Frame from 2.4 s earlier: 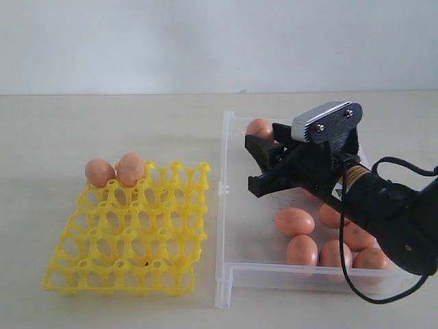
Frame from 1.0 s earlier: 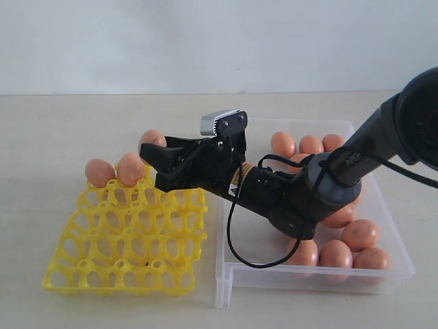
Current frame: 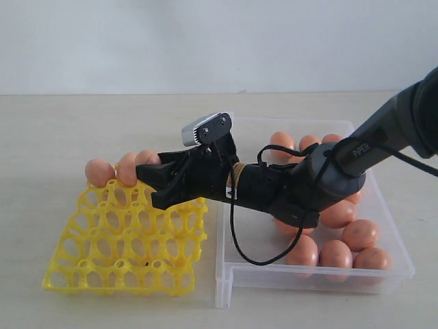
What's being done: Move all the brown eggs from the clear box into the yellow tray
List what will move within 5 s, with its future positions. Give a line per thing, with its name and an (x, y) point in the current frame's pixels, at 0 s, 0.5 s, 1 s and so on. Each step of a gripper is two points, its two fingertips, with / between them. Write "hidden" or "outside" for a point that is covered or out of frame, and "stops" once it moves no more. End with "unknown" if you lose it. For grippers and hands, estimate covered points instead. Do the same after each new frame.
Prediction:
brown egg: (148, 164) (162, 160) (153, 158) (153, 165) (158, 170) stops
robot's right gripper: (143, 170)/(160, 160) (157, 166)/(174, 157) (150, 162)/(167, 153) (152, 172)/(169, 162) (149, 173)/(173, 160) (178, 107)/(191, 96) (284, 102)/(284, 102) (289, 142)/(299, 137) (285, 82)/(292, 70) (301, 53)/(301, 53) (304, 77)/(304, 77)

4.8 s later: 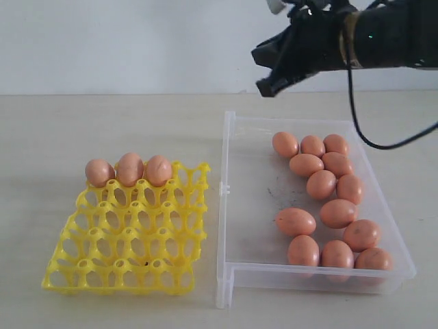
brown egg: (306, 164) (306, 164) (306, 164) (308, 168) (308, 169) (284, 164) (268, 158) (280, 155) (292, 152) stops
brown egg: (285, 144) (285, 144) (285, 144) (284, 144) (281, 144) (261, 143) (247, 143) (258, 150) (269, 156) (269, 155) (252, 155)
robot's right gripper: (264, 52)/(264, 52) (315, 95)/(315, 95) (309, 158)/(315, 136) (302, 175)/(305, 153) (300, 174)/(304, 155) (285, 165)/(292, 151) (262, 152)/(272, 142) (277, 135)/(277, 134) (269, 116)/(283, 113) (285, 141)/(308, 136) (278, 152)/(300, 148)

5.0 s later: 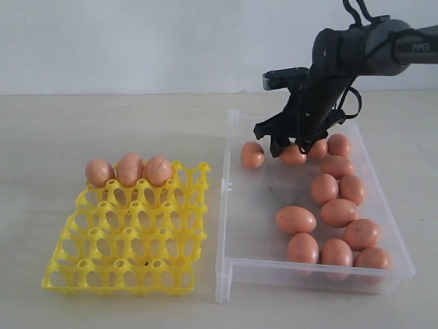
brown egg: (292, 154) (287, 127) (281, 99) (242, 110) (207, 132) (191, 144) (181, 155) (188, 158) (183, 158) (178, 162) hidden
brown egg: (252, 155) (256, 155) (260, 154) (266, 158) hidden hidden hidden hidden hidden (308, 188) (313, 189)
clear plastic box: (309, 205) (309, 204) (309, 203) (309, 203) (309, 203) (308, 203) (310, 204) (323, 206) (328, 208) stops
brown egg: (296, 220) (296, 219) (296, 219) (296, 219) (296, 219) (295, 219) (295, 219) (309, 221) (320, 224) (323, 223) (325, 222)
robot's right gripper: (278, 152)/(300, 148) (283, 159)/(300, 153) (304, 112)/(326, 109) (242, 96)/(259, 92) (186, 149)/(199, 142) (168, 162)/(180, 153) (170, 163)/(182, 154) (188, 165)/(200, 156) (168, 158)/(182, 148) (167, 170)/(181, 160) (167, 173)/(181, 165)

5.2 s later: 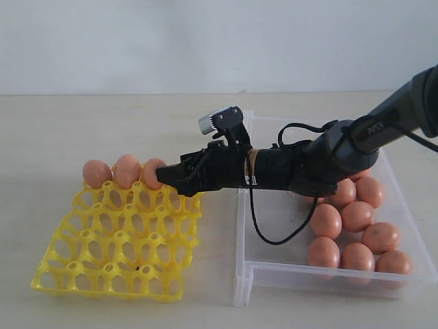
brown egg: (315, 190) (329, 184) (329, 184) (329, 184) (329, 184) (329, 184) (329, 184) (329, 184) (327, 183) (304, 153) (272, 130)
brown egg: (326, 221) (338, 215) (337, 217) (337, 217) (337, 217) (335, 217) (332, 217) (335, 219) (338, 219) stops
robot's right gripper: (164, 176)/(185, 165) (190, 126)/(208, 116) (244, 130)/(244, 130) (290, 133)/(296, 132) (321, 145)/(321, 145) (312, 183)/(343, 179) (310, 171)/(343, 174) (318, 176)/(351, 177) (319, 181)/(343, 183) (285, 151)/(307, 149) (287, 114)/(309, 113)

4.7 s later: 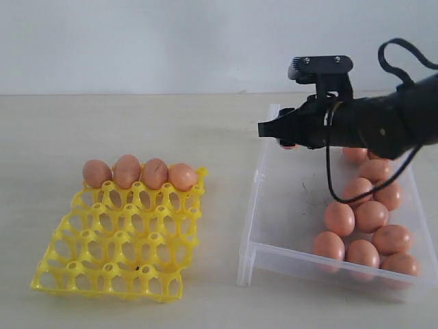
brown egg: (155, 173) (155, 173) hidden hidden hidden hidden hidden hidden hidden (172, 168) (172, 168)
brown egg: (289, 135) (261, 126) (142, 137) (77, 162) (78, 180) (83, 188) (88, 192) (95, 192) (101, 189) stops
yellow egg tray: (123, 234) (123, 234) (123, 234) (123, 234) (127, 234) (130, 234) (136, 231) (143, 227) stops
robot's right gripper: (277, 127)/(298, 125) (274, 122)/(295, 119) (133, 140)/(149, 124) (65, 158)/(81, 145) (72, 182)/(88, 168) (74, 192)/(90, 176) (85, 196)/(100, 180) (78, 204)/(106, 177) (92, 170)/(114, 147) (128, 175)/(128, 175) (231, 122)/(231, 122)

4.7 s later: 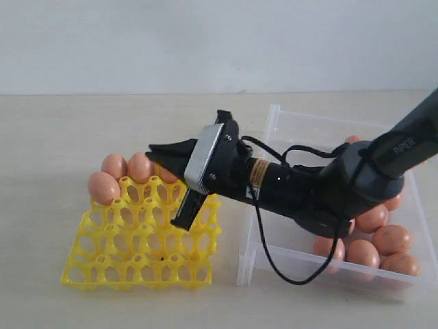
robot's right gripper: (154, 148)/(154, 148) (244, 130)/(244, 130) (285, 116)/(286, 116) (299, 79)/(299, 79) (324, 87)/(324, 87) (345, 46)/(345, 46) (327, 4)/(327, 4) (298, 46)/(299, 46) (295, 86)/(296, 86) (316, 152)/(317, 152) (339, 177)/(340, 176)

